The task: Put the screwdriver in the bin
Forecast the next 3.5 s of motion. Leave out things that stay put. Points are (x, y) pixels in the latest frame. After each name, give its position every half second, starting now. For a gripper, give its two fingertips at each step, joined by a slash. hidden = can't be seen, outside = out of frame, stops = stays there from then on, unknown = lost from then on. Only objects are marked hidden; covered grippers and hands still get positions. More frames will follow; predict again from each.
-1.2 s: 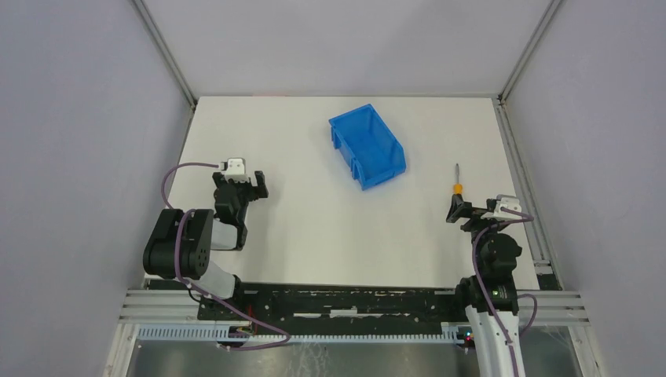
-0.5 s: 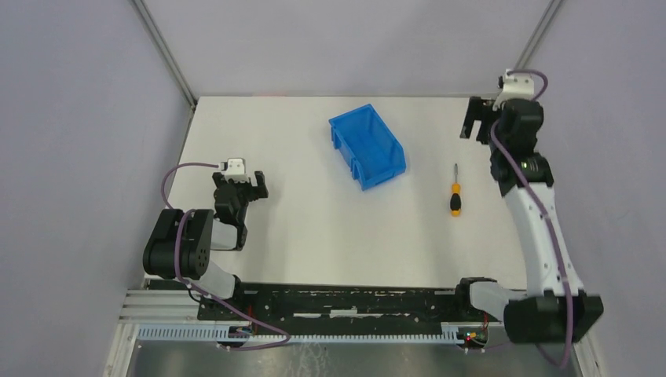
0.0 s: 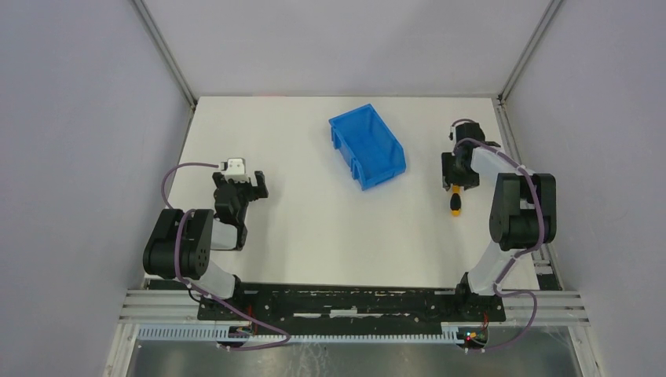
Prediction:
orange and black screwdriver: (456, 192) (458, 161) (424, 116) (357, 118) hidden (362, 158) stops
right gripper: (445, 187)/(473, 186) (454, 160)/(462, 160) (420, 118)/(430, 117) (356, 136)/(365, 133) (359, 161)/(372, 157) (366, 155)/(396, 149) (401, 175)/(446, 171) (419, 223)/(466, 219)

